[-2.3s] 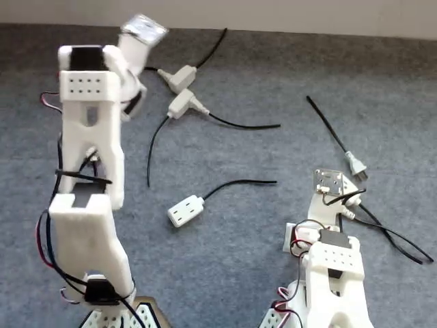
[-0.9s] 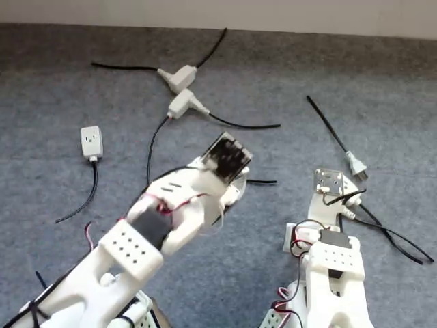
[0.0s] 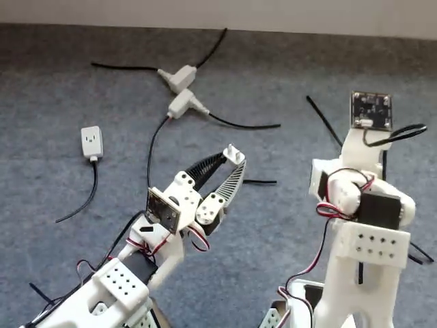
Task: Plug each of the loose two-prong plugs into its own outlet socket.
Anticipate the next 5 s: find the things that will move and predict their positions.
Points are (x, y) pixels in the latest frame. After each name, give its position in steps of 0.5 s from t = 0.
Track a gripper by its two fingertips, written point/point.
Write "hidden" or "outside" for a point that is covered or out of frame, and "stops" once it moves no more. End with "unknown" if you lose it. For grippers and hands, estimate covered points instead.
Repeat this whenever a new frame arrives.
white two-prong plug: (233, 156) hidden hidden hidden hidden hidden (238, 166) (206, 181) hidden hidden hidden
left gripper: (226, 155)/(244, 160) (226, 156)/(243, 161) (226, 158)/(241, 162) (226, 159)/(240, 163) (225, 159)/(239, 163) (225, 159)/(238, 163) (233, 162)/(246, 168) (230, 159)/(233, 161) (228, 168)/(232, 170) (216, 188)/(229, 195) (203, 210)/(216, 220)
right gripper: (350, 161)/(360, 163) (309, 158)/(321, 158) (268, 155)/(282, 153) (227, 152)/(242, 148) (228, 148)/(240, 144) (228, 144)/(238, 140) (251, 140)/(258, 137) (279, 147)/(286, 146) (329, 150)/(337, 149) (358, 160)/(366, 160) (356, 163)/(365, 163)

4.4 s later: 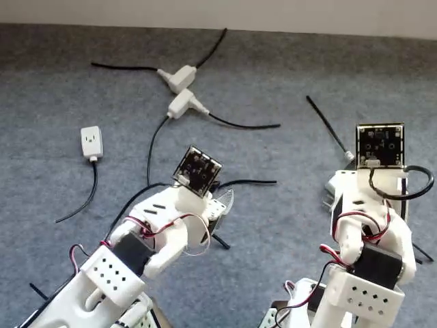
white two-prong plug: hidden hidden (156, 282) (156, 282) (156, 282) (156, 282) (156, 282) (150, 279) (151, 265) (173, 220) (211, 172)
left gripper: (218, 183)/(232, 190) (206, 206)/(219, 215) (193, 230)/(207, 241) (157, 239)/(173, 253) (135, 241)/(154, 256) (136, 251)/(155, 266) (139, 264)/(156, 282) (141, 271)/(155, 282) (147, 260)/(157, 267) (168, 216)/(178, 223) (205, 169)/(215, 175)
right gripper: (358, 159)/(366, 159) (357, 162)/(365, 162) (356, 164)/(364, 164) (350, 174)/(358, 174) (345, 182)/(353, 182) (344, 184)/(352, 184) (344, 184)/(352, 184) (345, 183)/(353, 183) (345, 182)/(354, 182) (344, 184)/(352, 184) (335, 187)/(343, 187)

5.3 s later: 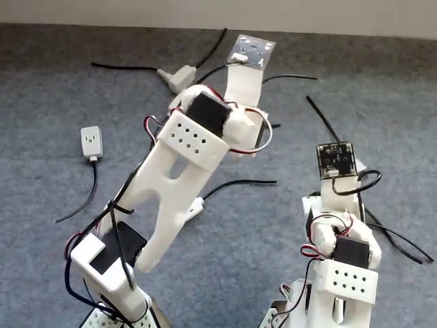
white two-prong plug: (236, 147) hidden hidden (214, 116) (222, 133) (226, 137) (227, 138) (228, 141) (242, 159) (241, 209) hidden
left gripper: (230, 146)/(240, 150) (244, 125)/(256, 127) (221, 116)/(233, 116) (199, 111)/(210, 106) (210, 132)/(215, 124) (214, 139)/(218, 131) (216, 141)/(219, 133) (217, 143)/(220, 134) (231, 160)/(234, 150) (232, 203)/(241, 202) (169, 218)/(179, 223)
right gripper: (326, 189)/(334, 188) (322, 190)/(330, 190) (316, 189)/(324, 189) (311, 185)/(320, 184) (284, 156)/(293, 154) (270, 141)/(280, 139) (266, 137)/(276, 135) (267, 138)/(276, 136) (301, 153)/(310, 153) (349, 168)/(358, 169) (364, 172)/(373, 174)

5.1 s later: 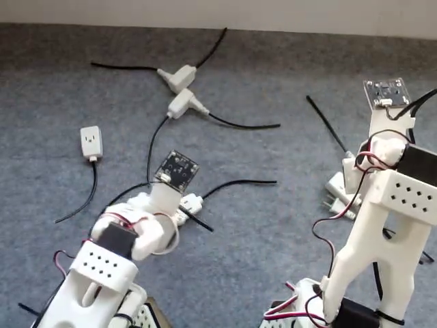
white two-prong plug: hidden hidden (151, 232) (145, 237) (147, 221) (145, 200) (145, 201) stops
left gripper: (154, 219)/(163, 225) (139, 224)/(151, 232) (134, 221)/(150, 239) (138, 213)/(147, 240) (145, 194)/(150, 225) (143, 179)/(149, 207) (140, 168)/(146, 197) (136, 169)/(142, 197) (135, 174)/(140, 197) (140, 190)/(143, 210) (139, 195)/(142, 214)
right gripper: (365, 173)/(374, 175) (364, 175)/(373, 177) (362, 177)/(371, 179) (363, 175)/(372, 177) (364, 175)/(373, 177) (366, 177)/(375, 179) (367, 182)/(376, 184) (363, 189)/(372, 191) (360, 193)/(369, 195) stops

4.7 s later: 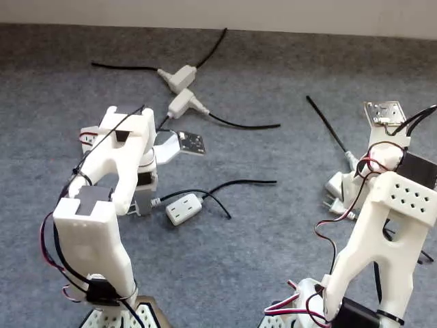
white two-prong plug: (144, 204) (141, 202) (139, 199) (137, 197) (141, 201) (143, 198) (143, 196) (142, 196) (158, 166) (178, 128) (197, 91)
left gripper: (141, 196)/(144, 215) (137, 195)/(140, 213) (133, 193)/(136, 210) (130, 192)/(133, 207) (133, 196)/(136, 211) (136, 192)/(139, 207) (140, 191)/(143, 205) (138, 191)/(141, 206) (153, 162)/(158, 173) (172, 126)/(181, 132) (191, 90)/(204, 91)
right gripper: (360, 193)/(369, 195) (360, 193)/(369, 195) (360, 193)/(369, 195) (360, 193)/(369, 195) (360, 193)/(369, 195) (360, 193)/(369, 195) (361, 194)/(370, 196) (370, 196)/(378, 198) (367, 198)/(376, 200) (362, 200)/(371, 203) (357, 203)/(366, 205)

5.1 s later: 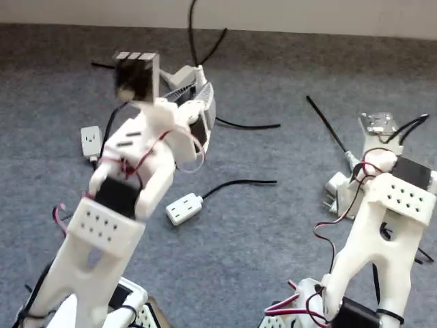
white two-prong plug: (201, 83) (188, 116) (193, 140) (209, 151) (213, 158) (203, 156) (184, 147) (164, 139) (158, 191) hidden hidden
left gripper: (195, 83)/(209, 83) (186, 120)/(193, 113) (194, 145)/(196, 136) (209, 156)/(210, 147) (215, 163)/(214, 154) (205, 161)/(204, 152) (183, 151)/(185, 142) (161, 142)/(166, 133) (152, 188)/(163, 191) (171, 198)/(182, 202) (171, 206)/(182, 210)
right gripper: (356, 203)/(365, 205) (319, 194)/(328, 194) (270, 181)/(279, 179) (242, 166)/(251, 162) (249, 149)/(258, 146) (267, 157)/(276, 155) (294, 180)/(303, 179) (321, 203)/(330, 204) (313, 223)/(322, 223) (311, 230)/(319, 230) (311, 230)/(319, 230)

